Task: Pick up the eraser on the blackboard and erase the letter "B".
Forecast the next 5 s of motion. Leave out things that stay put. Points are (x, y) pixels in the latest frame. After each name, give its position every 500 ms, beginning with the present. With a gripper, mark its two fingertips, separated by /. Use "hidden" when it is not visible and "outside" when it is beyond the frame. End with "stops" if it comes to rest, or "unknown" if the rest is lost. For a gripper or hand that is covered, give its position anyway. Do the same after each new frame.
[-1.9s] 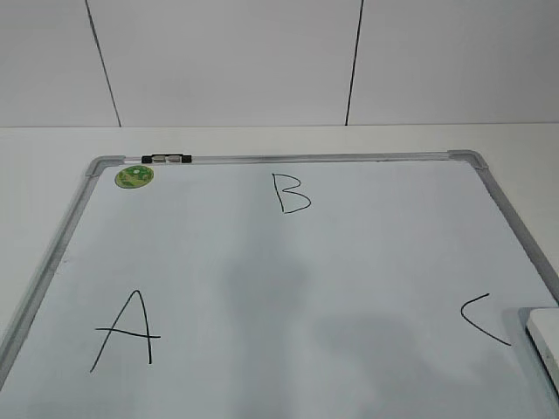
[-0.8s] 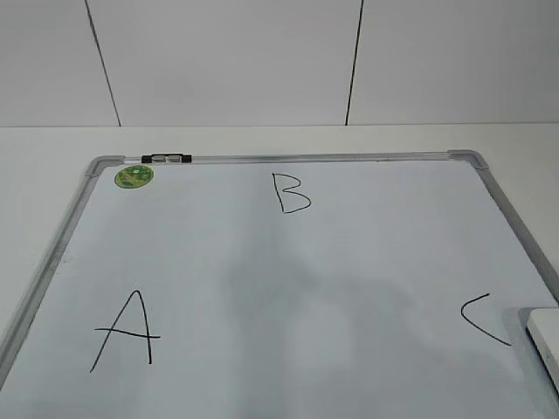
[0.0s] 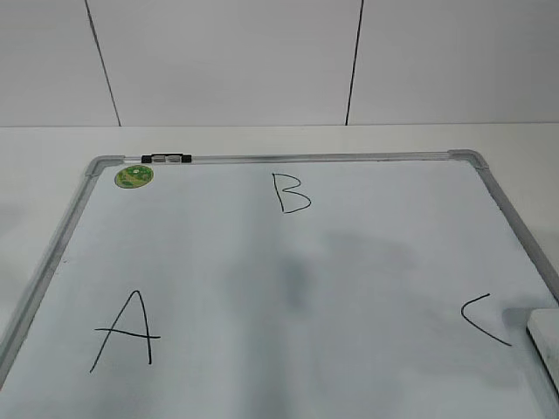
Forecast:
robot's left gripper: outside outside (5, 212)/(34, 212) (38, 236)/(65, 235) (48, 243)/(69, 242) (51, 241)/(70, 241) (55, 245)/(71, 244) (64, 244)/(67, 244) stops

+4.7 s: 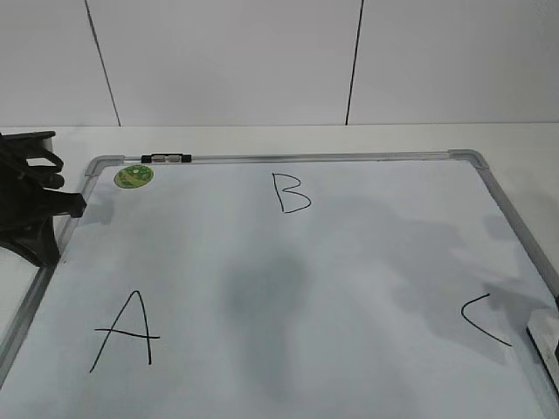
white board eraser: (557, 351) (557, 351) (557, 351) (557, 350) (557, 350) (557, 333) (524, 276) (450, 225) (389, 212) (328, 199) (307, 193)
robot's right gripper: outside outside (551, 381)/outside (551, 379)/outside (552, 377)/outside outside (522, 281)/outside (372, 193)/(417, 192) (284, 177)/(321, 173) (280, 185)/(317, 179) (281, 184)/(318, 178)

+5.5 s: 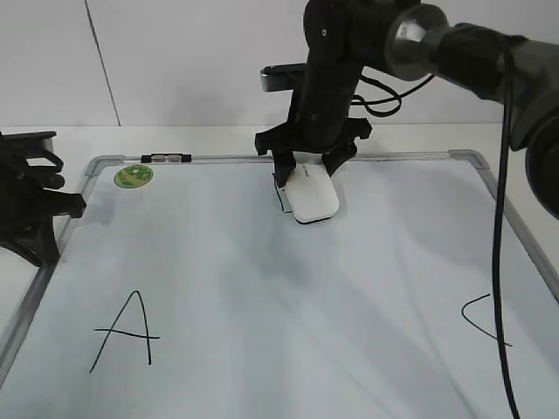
white board eraser: (310, 191) (308, 190) (309, 190) (310, 191) (310, 191) (314, 191) (320, 189) (326, 188) (311, 195) (265, 214) (276, 209)
robot's right gripper: (284, 181)/(320, 174) (280, 187)/(319, 179) (284, 187)/(323, 178) (285, 190)/(324, 180) (287, 195)/(325, 185) (287, 195)/(322, 187) (263, 207)/(298, 195) (269, 204)/(305, 192) (312, 188)/(347, 181) (248, 212)/(285, 202) (241, 215)/(278, 204)

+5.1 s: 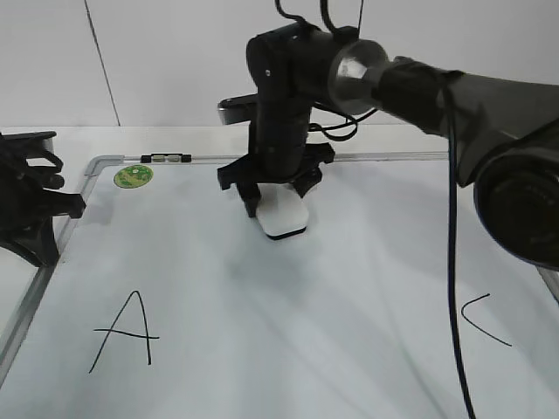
white board eraser: (279, 207) (318, 193) (350, 188) (381, 165) (434, 165) (504, 182) (517, 199) (514, 219) (516, 223) stops
robot's right gripper: (254, 209)/(291, 199) (297, 196)/(333, 189) (319, 195)/(355, 187) (354, 167)/(392, 160) (392, 162)/(438, 153) (474, 184)/(524, 184) (478, 201)/(524, 201) (486, 227)/(531, 225) (485, 228)/(530, 226) stops

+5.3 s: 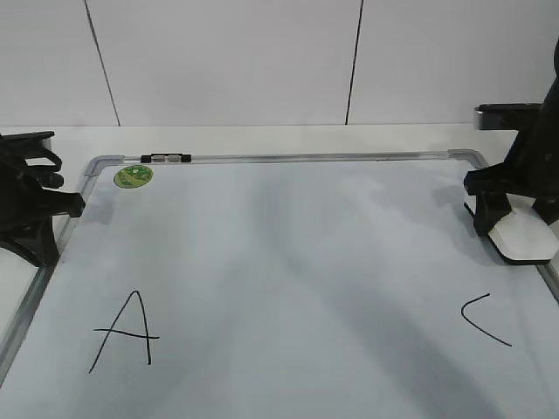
white board eraser: (515, 228) (506, 235) stops
robot's left gripper: (63, 248)/(67, 248) (63, 248)/(67, 248) (63, 248)/(67, 248) (53, 248)/(72, 247) (43, 214)/(65, 213) (8, 174)/(30, 174) outside outside stops
robot's right gripper: (483, 233)/(529, 231) (482, 234)/(531, 232) (482, 166)/(533, 166) (483, 138)/(535, 141) (536, 51)/outside outside outside stops

